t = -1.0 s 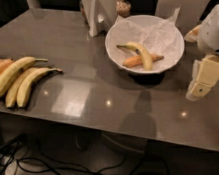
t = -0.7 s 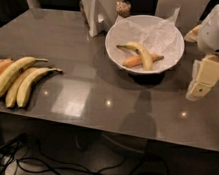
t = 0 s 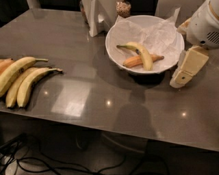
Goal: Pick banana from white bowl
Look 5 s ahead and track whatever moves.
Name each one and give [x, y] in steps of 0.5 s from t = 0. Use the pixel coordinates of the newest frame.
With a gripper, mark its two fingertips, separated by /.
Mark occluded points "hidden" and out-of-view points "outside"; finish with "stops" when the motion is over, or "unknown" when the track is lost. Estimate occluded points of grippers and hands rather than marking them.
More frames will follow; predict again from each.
robot gripper: [174, 85]/[178, 30] [154, 70]/[166, 23] [135, 57]/[155, 20] [134, 58]/[155, 21] [134, 59]/[153, 25] [135, 58]/[152, 29] [137, 56]/[152, 32] [139, 56]/[152, 35] [139, 59]/[151, 40] [139, 62]/[149, 45] [141, 62]/[148, 49]

